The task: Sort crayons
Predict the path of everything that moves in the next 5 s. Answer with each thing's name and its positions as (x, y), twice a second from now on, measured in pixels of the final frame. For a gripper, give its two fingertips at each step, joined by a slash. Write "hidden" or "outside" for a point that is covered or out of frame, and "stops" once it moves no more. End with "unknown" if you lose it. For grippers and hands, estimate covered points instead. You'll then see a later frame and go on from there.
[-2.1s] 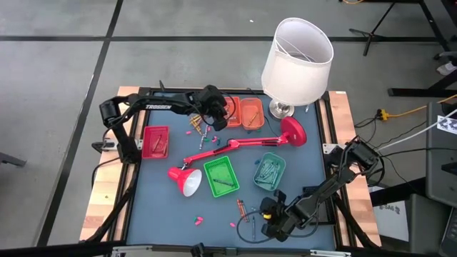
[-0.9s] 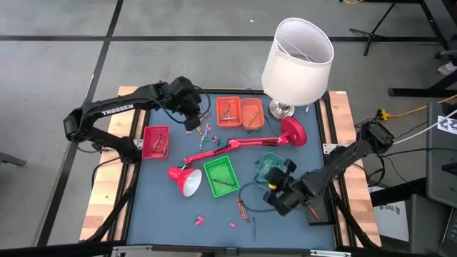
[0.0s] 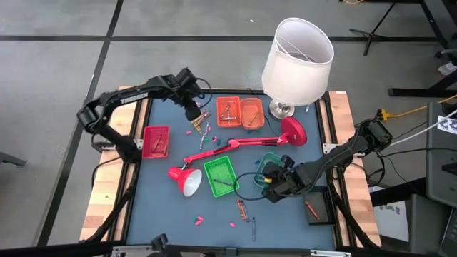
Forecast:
robot's left gripper: (195, 104)/(196, 107) (196, 110)/(198, 113) (199, 112)/(200, 115) (199, 112)/(200, 115) (196, 114)/(198, 116) (195, 115)/(197, 117) (196, 115)/(198, 117) (197, 114)/(197, 114) (211, 110)/(211, 110) (241, 101)/(241, 101) (250, 105)/(251, 106)

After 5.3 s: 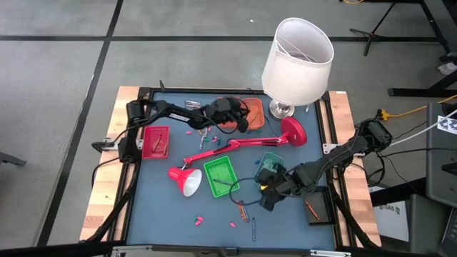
robot's left gripper: (250, 110)/(250, 110) (250, 112)/(252, 114) (251, 111)/(254, 115) (244, 118)/(245, 124) (237, 118)/(238, 124) (232, 124)/(233, 130) (232, 123)/(232, 129) (220, 113)/(221, 119) (197, 111)/(197, 118) (184, 119)/(184, 125) (183, 119)/(184, 125)
robot's right gripper: (259, 191)/(262, 185) (253, 212)/(254, 206) (261, 229)/(264, 225) (260, 233)/(264, 231) (251, 236)/(258, 234) (251, 232)/(258, 231) (258, 231)/(265, 229) (261, 231)/(262, 230) (259, 223)/(260, 223) (271, 190)/(272, 189) (253, 169)/(254, 168)

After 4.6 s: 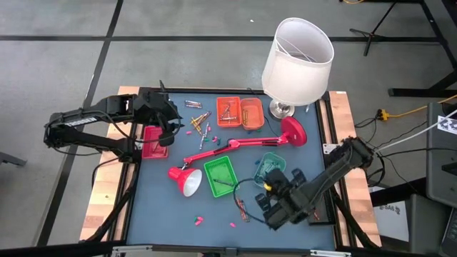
robot's left gripper: (183, 119)/(184, 125) (183, 119)/(184, 125) (183, 118)/(185, 124) (187, 111)/(189, 116) (194, 111)/(196, 115) (197, 113)/(198, 117) (197, 116)/(199, 119) (197, 116)/(199, 120) (198, 117)/(198, 119) (198, 115)/(198, 116) (207, 108)/(208, 109)
robot's right gripper: (270, 182)/(271, 182) (245, 169)/(246, 168) (218, 174)/(218, 173) (216, 176)/(217, 175) (217, 181)/(218, 174) (227, 168)/(228, 161) (235, 161)/(237, 154) (242, 155)/(244, 148) (245, 152)/(247, 145) (250, 151)/(252, 143) (255, 145)/(257, 138)

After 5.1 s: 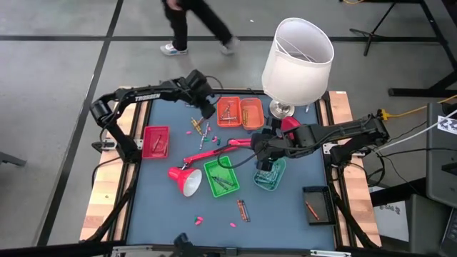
yellow crayon: hidden (243, 104) hidden hidden hidden hidden hidden (253, 118) hidden hidden hidden
robot's left gripper: (213, 107)/(213, 107) (247, 105)/(247, 106) (253, 106)/(254, 107) (250, 100)/(252, 104) (205, 104)/(207, 109) (171, 116)/(173, 120) (173, 115)/(175, 120) (176, 116)/(178, 121) (176, 116)/(178, 121) (167, 109)/(170, 113) (179, 116)/(182, 120)
robot's right gripper: (255, 145)/(257, 138) (253, 145)/(255, 138) (253, 146)/(255, 139) (249, 146)/(251, 138) (225, 141)/(225, 133) (206, 140)/(204, 134) (201, 144)/(199, 140) (198, 142)/(198, 141) (197, 139)/(197, 138) (200, 136)/(199, 131) (210, 137)/(208, 132)

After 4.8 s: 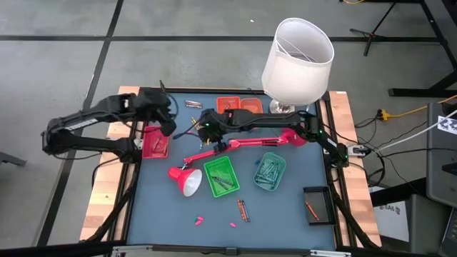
robot's left gripper: (172, 111)/(175, 115) (191, 119)/(194, 122) (193, 126)/(195, 129) (194, 127)/(196, 130) (195, 129)/(195, 129) (196, 126)/(196, 126) (181, 131)/(181, 131) (149, 139)/(149, 140) (145, 139)/(145, 139) stops
robot's right gripper: (206, 136)/(204, 131) (215, 139)/(213, 134) (215, 139)/(213, 134) (215, 139)/(213, 134) (219, 142)/(218, 137) (227, 157)/(226, 152) (234, 169)/(232, 164) (235, 179)/(235, 174) (239, 193)/(240, 187) (246, 206)/(248, 201) (244, 209)/(247, 204)

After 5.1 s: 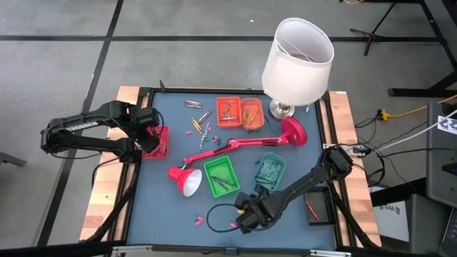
orange crayon: hidden hidden hidden hidden hidden (238, 211) (225, 214) (216, 216) (209, 218) (205, 218) (204, 218)
robot's left gripper: (143, 138)/(146, 140) (143, 138)/(146, 140) (143, 138)/(146, 140) (143, 138)/(146, 140) (143, 138)/(146, 140) (144, 138)/(146, 140) (145, 138)/(147, 140) (150, 136)/(153, 138) (155, 135)/(158, 137) (158, 134)/(161, 136) (167, 130)/(168, 133)
robot's right gripper: (244, 209)/(247, 204) (243, 209)/(246, 205) (247, 207)/(250, 203) (244, 207)/(247, 203) (244, 210)/(247, 205) (246, 211)/(249, 206) (246, 209)/(249, 204) (247, 207)/(248, 206) (243, 204)/(243, 203) (221, 185)/(221, 183) (218, 178)/(220, 175)

